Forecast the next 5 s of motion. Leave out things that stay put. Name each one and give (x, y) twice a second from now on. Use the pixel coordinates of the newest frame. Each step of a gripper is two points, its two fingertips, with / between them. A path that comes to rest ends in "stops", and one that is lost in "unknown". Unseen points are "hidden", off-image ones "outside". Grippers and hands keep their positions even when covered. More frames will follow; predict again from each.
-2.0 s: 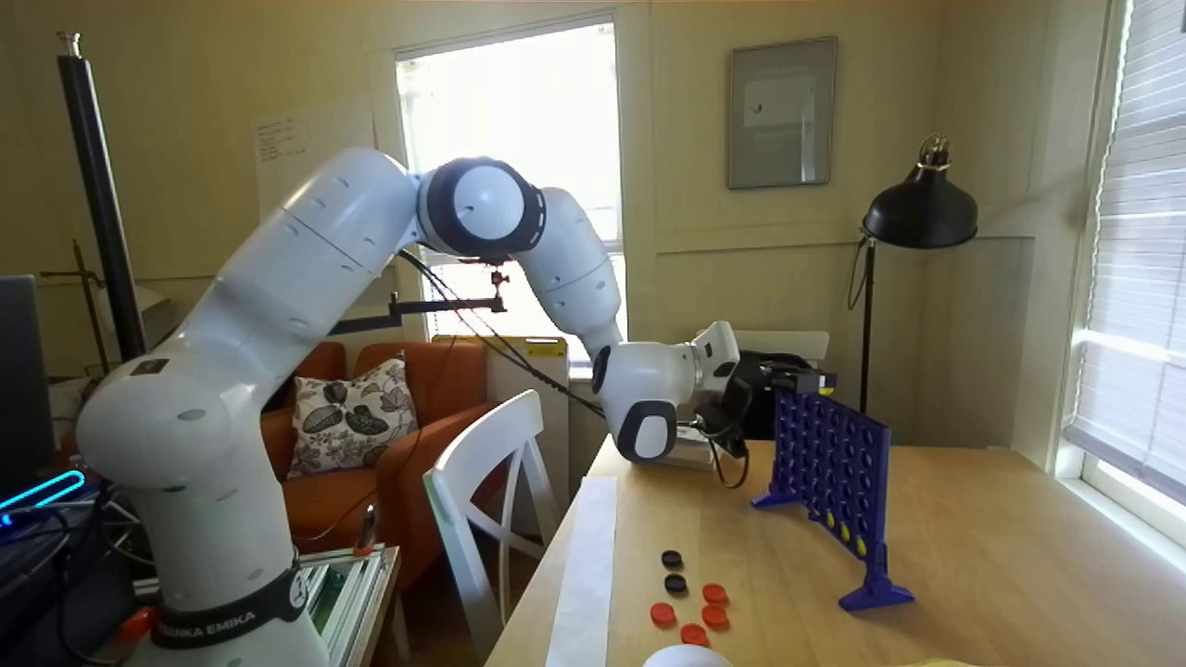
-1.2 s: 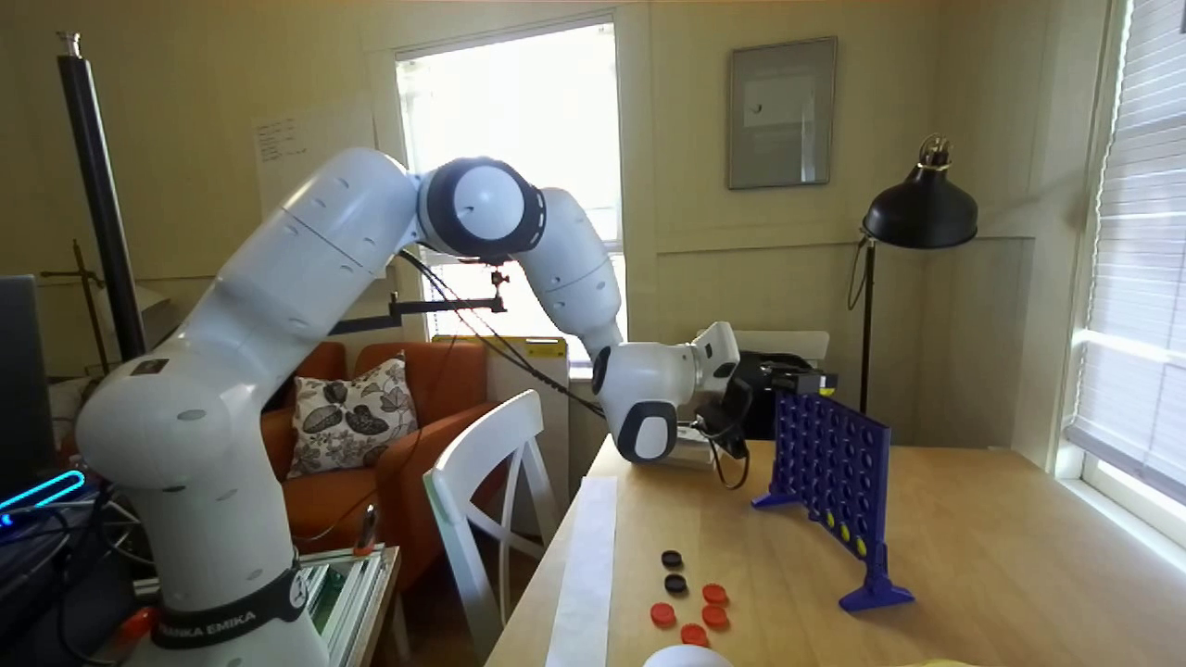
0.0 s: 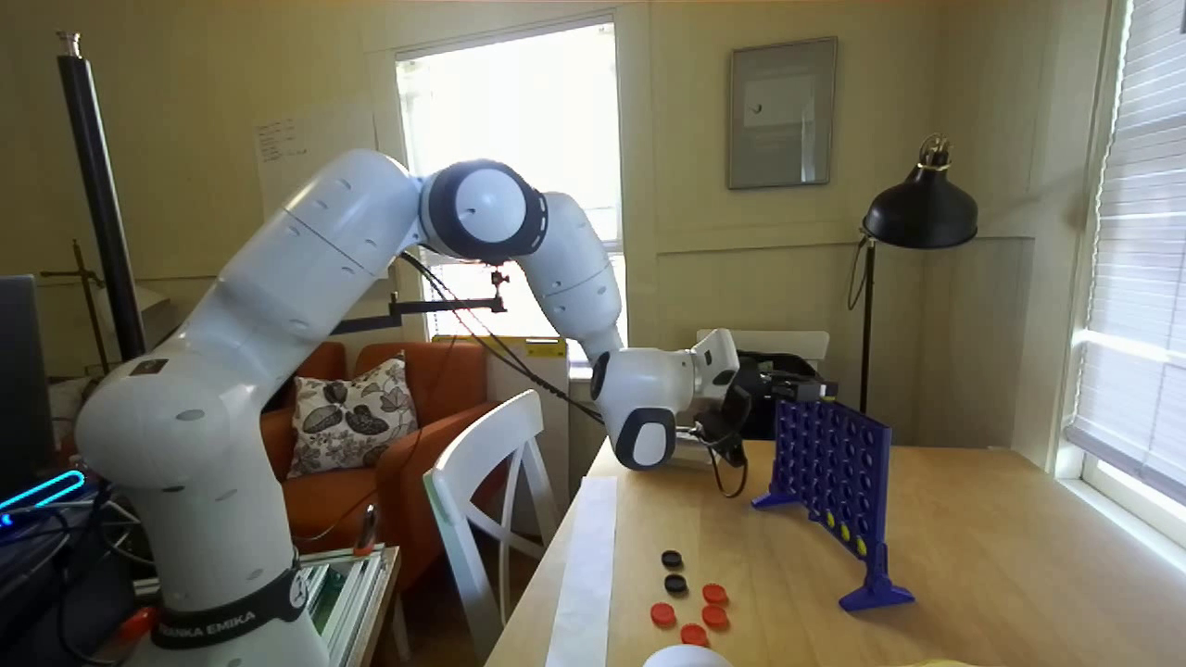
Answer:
yellow game disc: (827, 396) (827, 396) (817, 492) (815, 507) stops
gripper: (833, 387)/(820, 383) (833, 387)/(820, 383) (833, 391)/(804, 381) (832, 370)/(798, 361) (806, 322)/(773, 314) (778, 350)/(748, 341) (755, 406)/(723, 392) (730, 463)/(698, 443) (717, 493)/(684, 469) (718, 508)/(684, 480) (733, 464)/(699, 438)

